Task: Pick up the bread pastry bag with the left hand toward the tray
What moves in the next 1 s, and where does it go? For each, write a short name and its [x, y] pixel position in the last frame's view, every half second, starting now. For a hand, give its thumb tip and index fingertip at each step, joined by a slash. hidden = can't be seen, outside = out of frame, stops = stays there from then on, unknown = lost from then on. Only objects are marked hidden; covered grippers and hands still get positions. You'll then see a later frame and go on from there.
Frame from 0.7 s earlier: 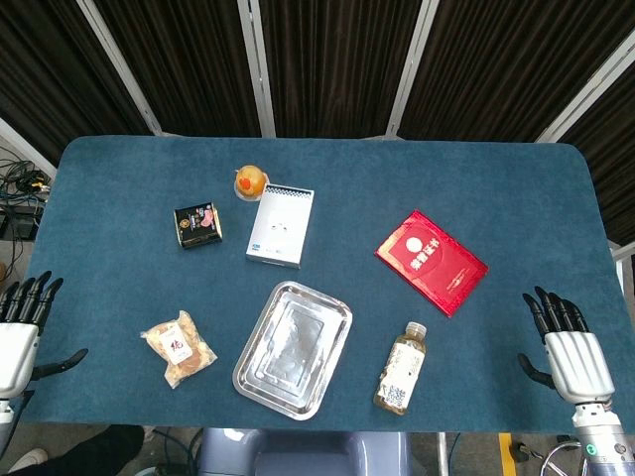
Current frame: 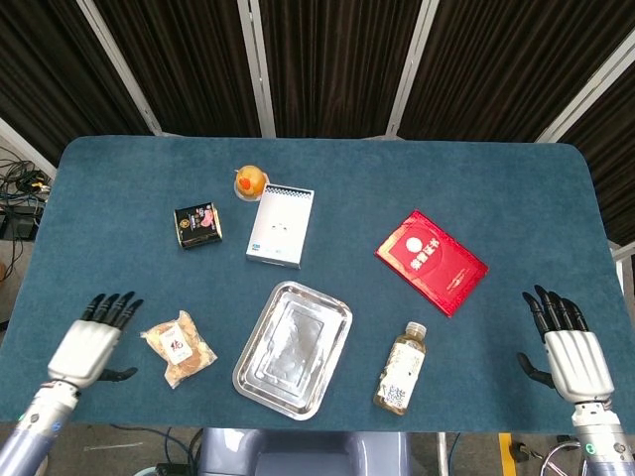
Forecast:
bread pastry bag: [180, 348] [183, 348] [234, 337]
left robot hand: [137, 370]/[142, 300] [180, 367]/[183, 318] [230, 351]/[231, 312]

